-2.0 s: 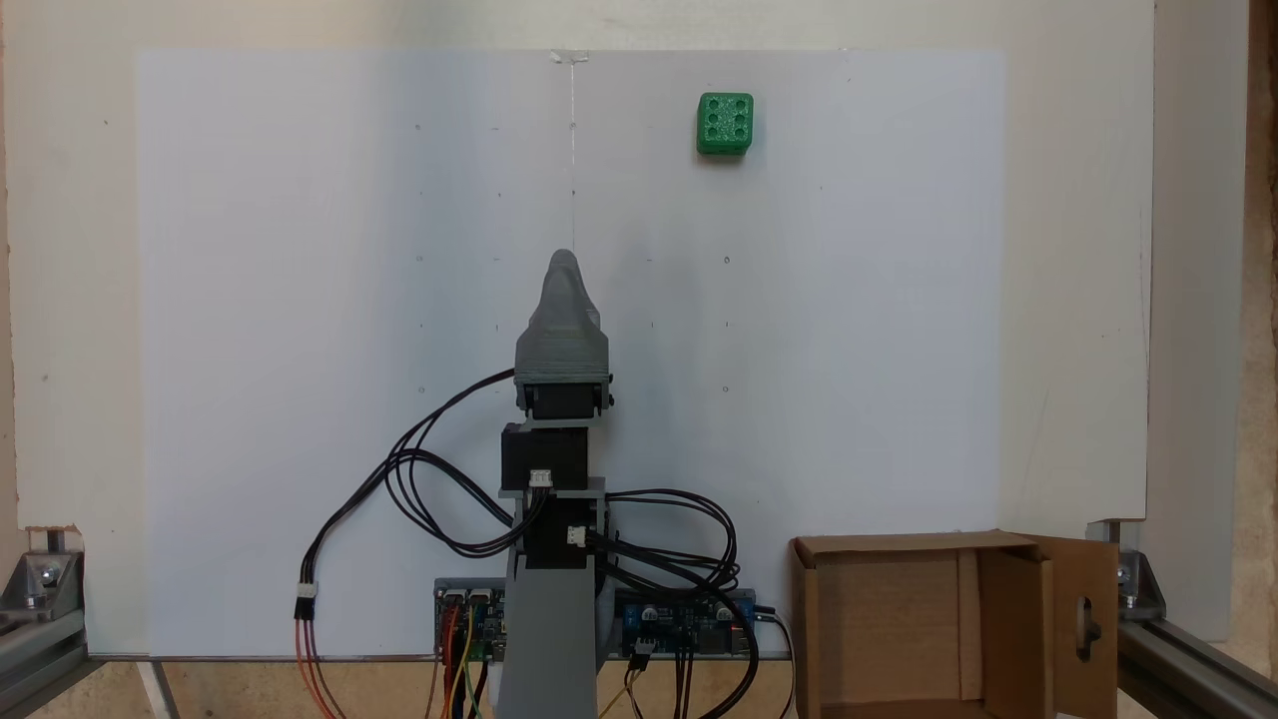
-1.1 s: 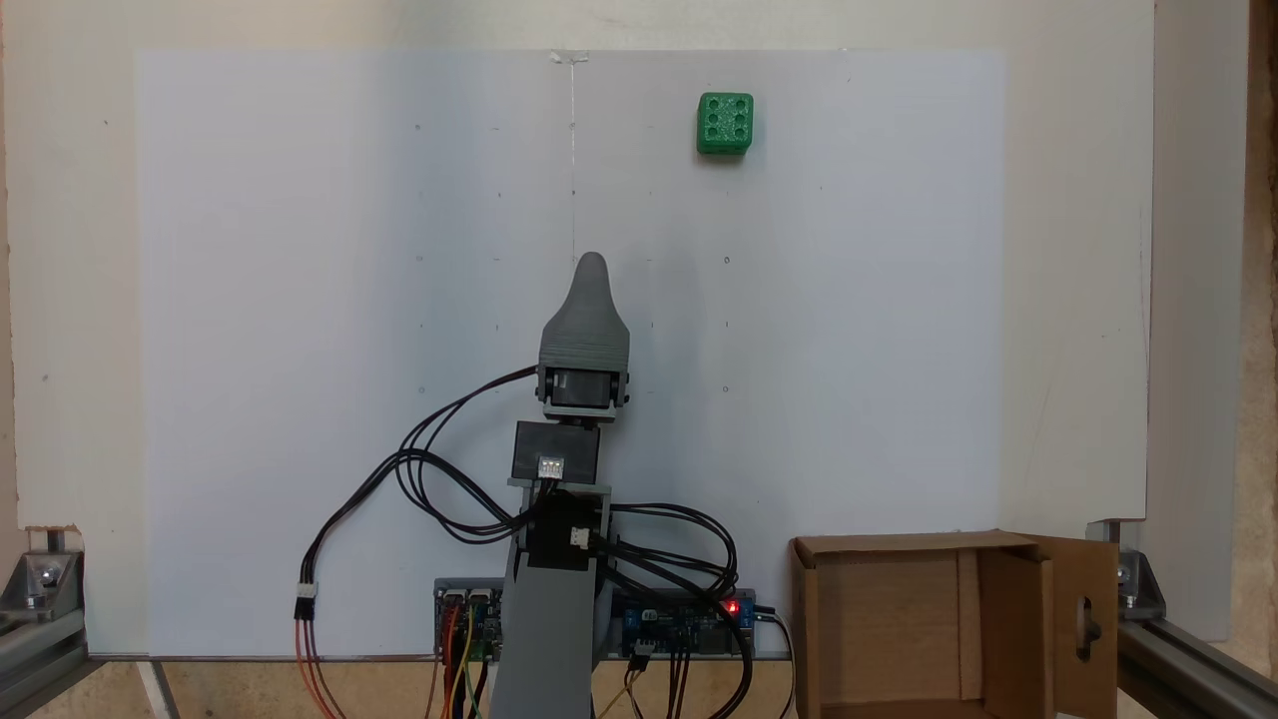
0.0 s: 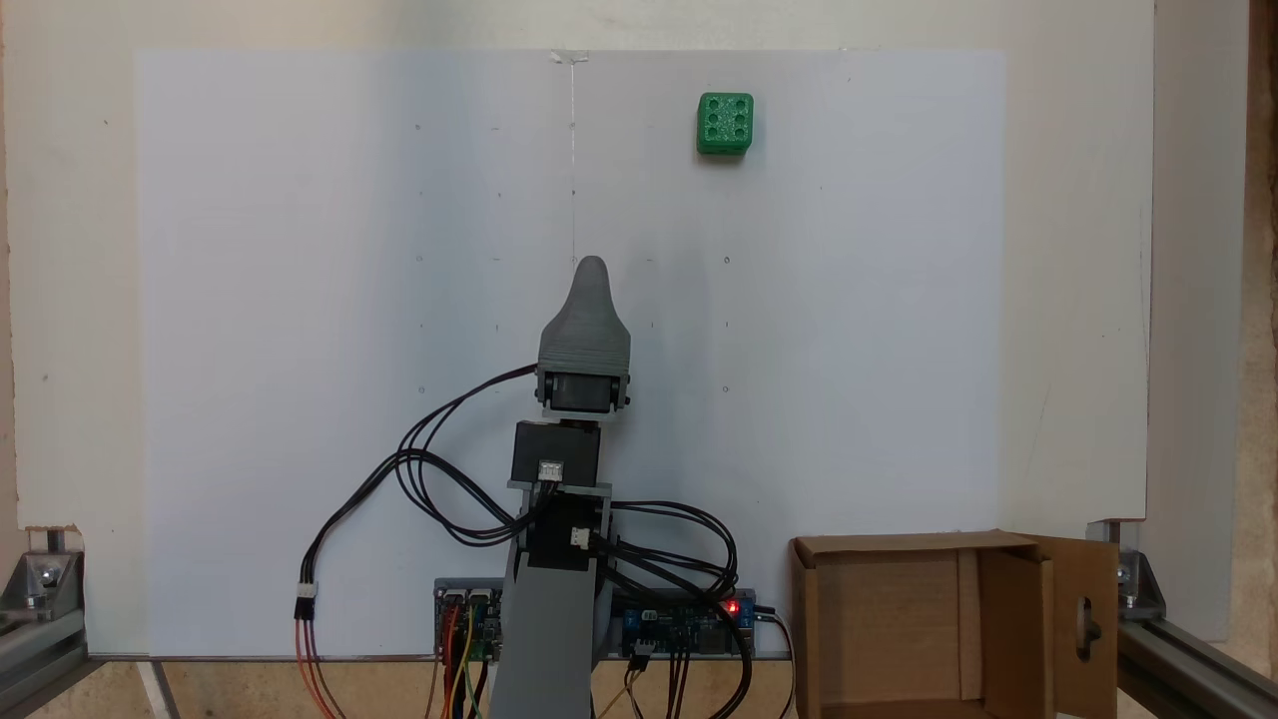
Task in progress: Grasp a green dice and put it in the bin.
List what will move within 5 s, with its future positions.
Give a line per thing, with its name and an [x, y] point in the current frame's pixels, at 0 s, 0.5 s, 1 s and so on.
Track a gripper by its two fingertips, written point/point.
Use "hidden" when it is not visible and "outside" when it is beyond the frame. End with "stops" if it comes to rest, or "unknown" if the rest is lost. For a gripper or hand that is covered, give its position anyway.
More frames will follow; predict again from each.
gripper: [590, 265]/[587, 276] [593, 265]/[590, 276] [624, 166]/[614, 207] [651, 151]/[626, 233] [681, 135]/[650, 218] [732, 84]/[694, 170] [727, 94]/[714, 184] [753, 59]/[739, 150] [737, 66]/[729, 153] [729, 64]/[722, 152] [733, 62]/[719, 147]

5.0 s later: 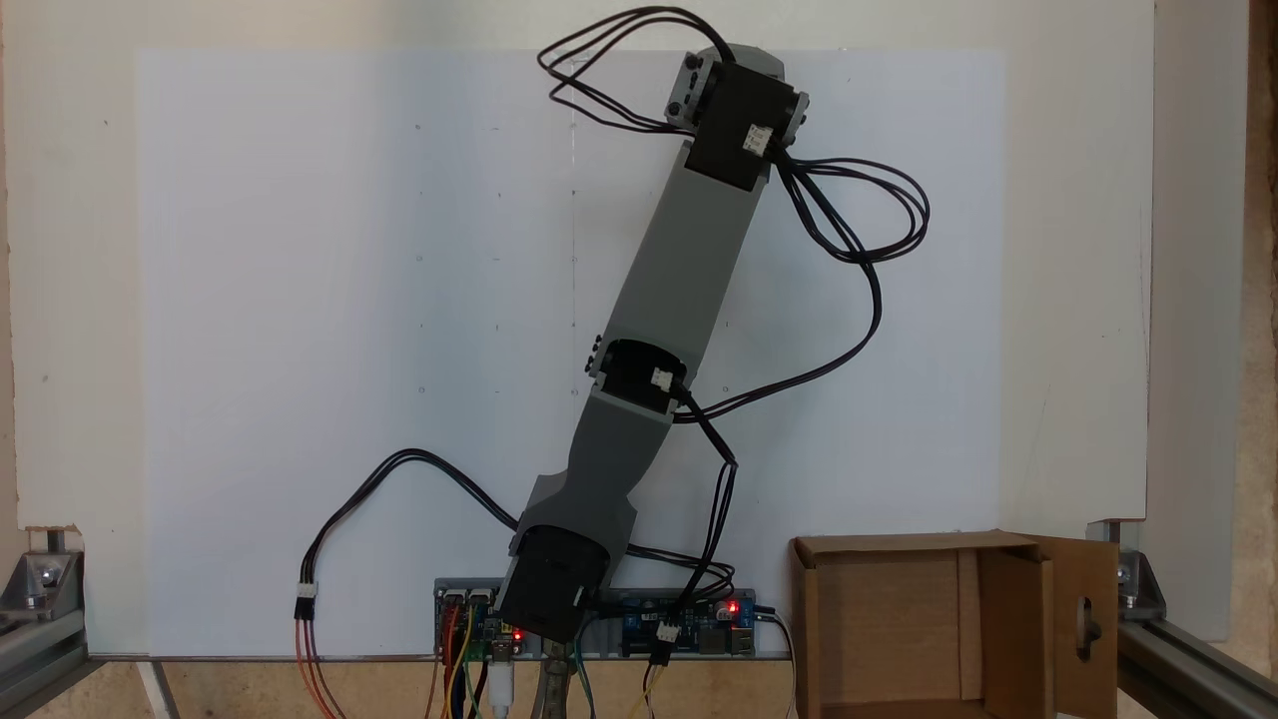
gripper: [733, 62]/[719, 147] [733, 64]/[720, 147] [737, 60]/[723, 143] [746, 65]/[730, 146] [744, 62]/[729, 143] [737, 67]/[724, 145] [736, 67]/[723, 143] [736, 75]/[724, 145] [736, 84]/[725, 145] [738, 90]/[728, 142] [740, 108]/[731, 146]

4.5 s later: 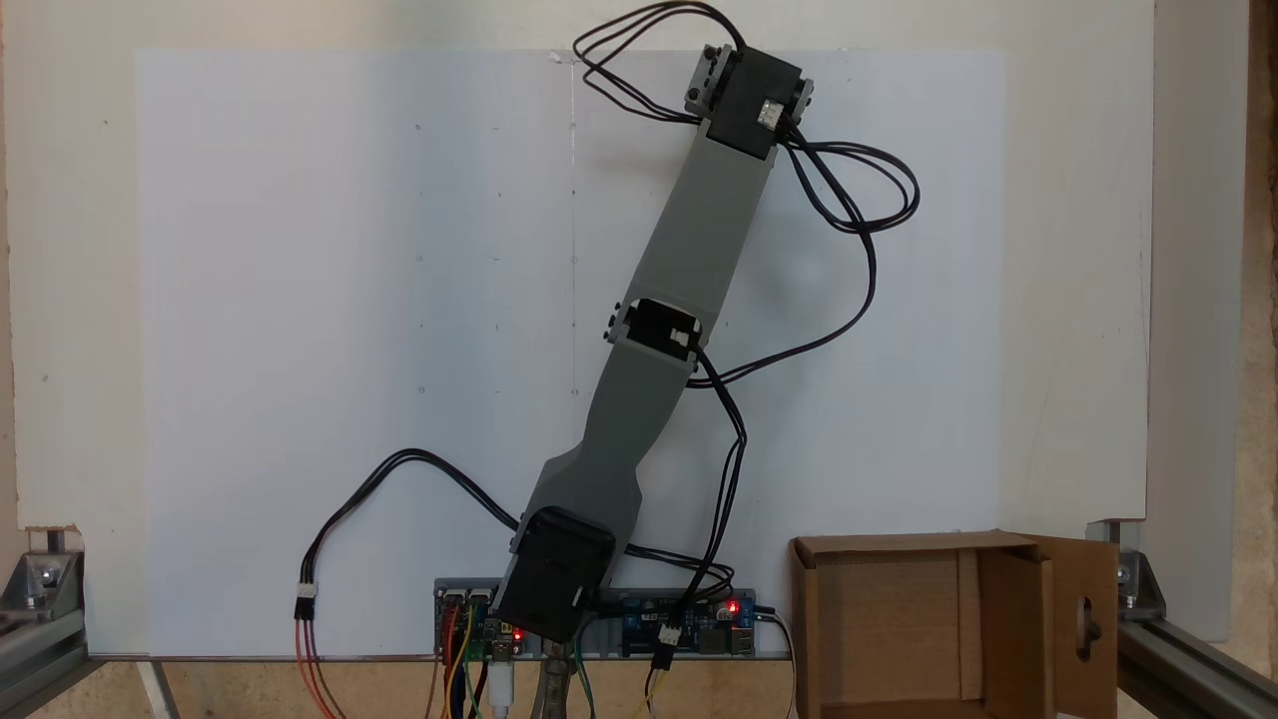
green dice: hidden hidden hidden hidden [835, 427] [872, 528] [927, 621] hidden [925, 665] stops
gripper: [738, 90]/[728, 142] [740, 108]/[731, 146] [742, 128]/[730, 165] [733, 182]/[717, 225] [822, 320]/[794, 353] [926, 543]/[881, 553] [977, 622]/[933, 622] [1023, 637]/[943, 635] [1095, 490]/[992, 492] [843, 133]/[786, 202] [534, 101]/[540, 178]

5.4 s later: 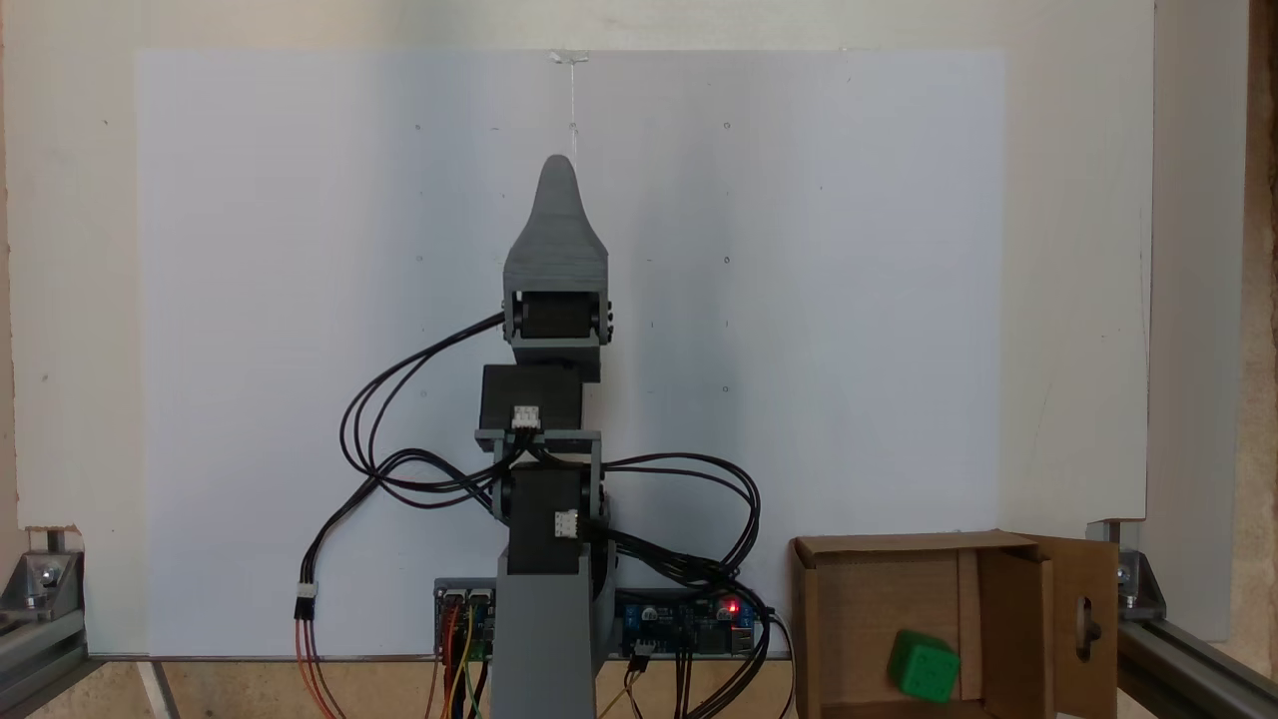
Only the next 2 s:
gripper: [553, 152]/[557, 201] [562, 211]/[564, 240] [573, 273]/[575, 266] [577, 285]/[579, 273] [575, 285]/[578, 273]

